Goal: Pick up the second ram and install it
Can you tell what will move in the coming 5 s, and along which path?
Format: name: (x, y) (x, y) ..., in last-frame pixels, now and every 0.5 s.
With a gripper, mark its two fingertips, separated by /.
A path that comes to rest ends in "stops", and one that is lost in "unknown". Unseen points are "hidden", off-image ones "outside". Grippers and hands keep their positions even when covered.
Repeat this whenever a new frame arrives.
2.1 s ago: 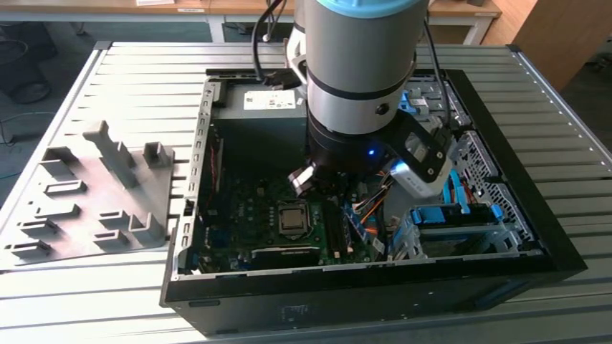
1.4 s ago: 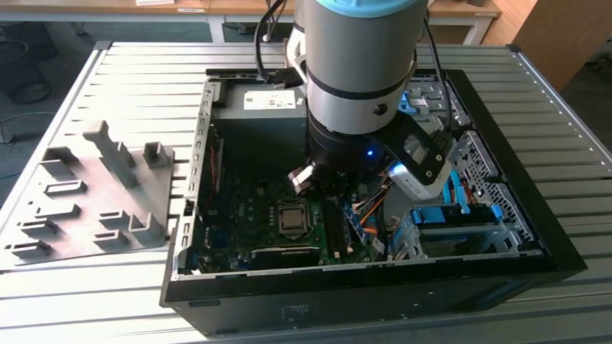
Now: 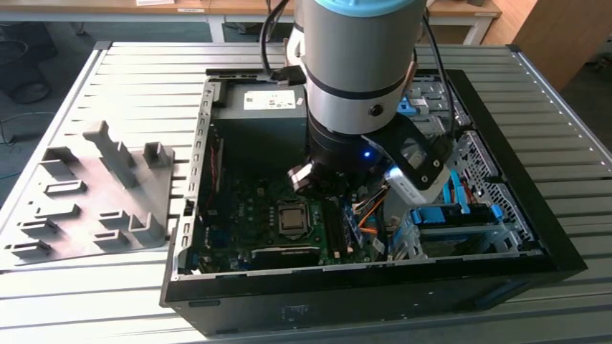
blue RAM stick: (341, 198) (341, 198) (340, 198) (337, 198) (333, 199) (331, 200) stops
gripper: (356, 208)/(354, 209) (356, 209)/(354, 209) (353, 207)/(350, 208) (347, 206)/(345, 207) (343, 207)/(340, 207) stops

